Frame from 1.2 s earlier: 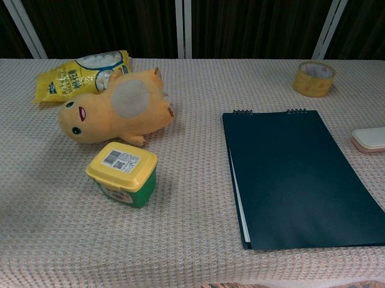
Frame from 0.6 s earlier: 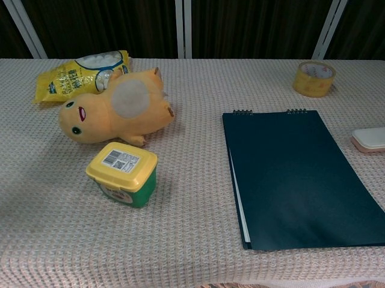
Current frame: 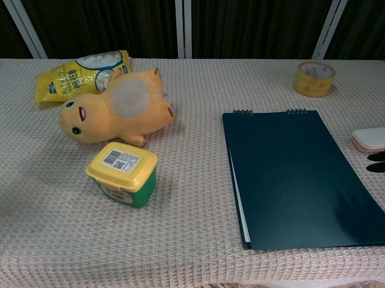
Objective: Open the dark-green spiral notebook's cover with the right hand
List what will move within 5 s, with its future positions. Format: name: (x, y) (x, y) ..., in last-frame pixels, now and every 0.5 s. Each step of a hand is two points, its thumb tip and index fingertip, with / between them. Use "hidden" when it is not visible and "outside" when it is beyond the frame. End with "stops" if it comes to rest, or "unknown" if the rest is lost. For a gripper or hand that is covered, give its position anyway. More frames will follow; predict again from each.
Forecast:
dark-green spiral notebook: (296, 179) (296, 179) (296, 179) (295, 177) (293, 175) (291, 173) (288, 166) (286, 149) (282, 134) (281, 135) (281, 146)
right robot hand: (384, 189)/(366, 169) (384, 210)/(349, 188) (384, 221)/(346, 199) (384, 227)/(348, 205) (383, 228)/(371, 218) (374, 204)/(372, 198) (335, 133)/(333, 126) (289, 52)/(290, 44) (280, 22)/(286, 9) (275, 22)/(283, 1) outside

